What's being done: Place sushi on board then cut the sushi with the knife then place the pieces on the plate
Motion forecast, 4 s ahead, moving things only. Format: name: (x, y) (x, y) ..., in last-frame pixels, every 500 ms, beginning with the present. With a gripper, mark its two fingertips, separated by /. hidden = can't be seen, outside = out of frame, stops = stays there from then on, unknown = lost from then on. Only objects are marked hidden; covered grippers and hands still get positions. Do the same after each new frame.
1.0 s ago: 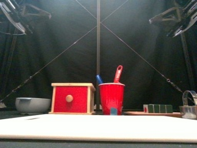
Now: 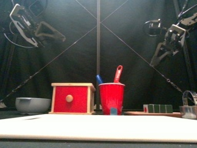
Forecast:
green toy sushi roll: (158, 109) (158, 109) (158, 109) (158, 109) (158, 109) (158, 107) (156, 92) (155, 81) (147, 86)
left gripper: (65, 39)/(63, 40) (65, 43)/(63, 44) (65, 44)/(63, 45) (65, 44)/(63, 45) (65, 44)/(63, 45) (65, 44)/(63, 45) (65, 44)/(63, 46) (64, 45)/(63, 47) (64, 46)/(62, 47)
right gripper: (152, 66)/(151, 65) (156, 82)/(154, 81) (160, 96)/(155, 95) (161, 106)/(155, 105) (162, 112)/(157, 111) (160, 110)/(158, 109) (156, 93)/(156, 93) (153, 81)/(157, 82) (140, 85)/(149, 86)

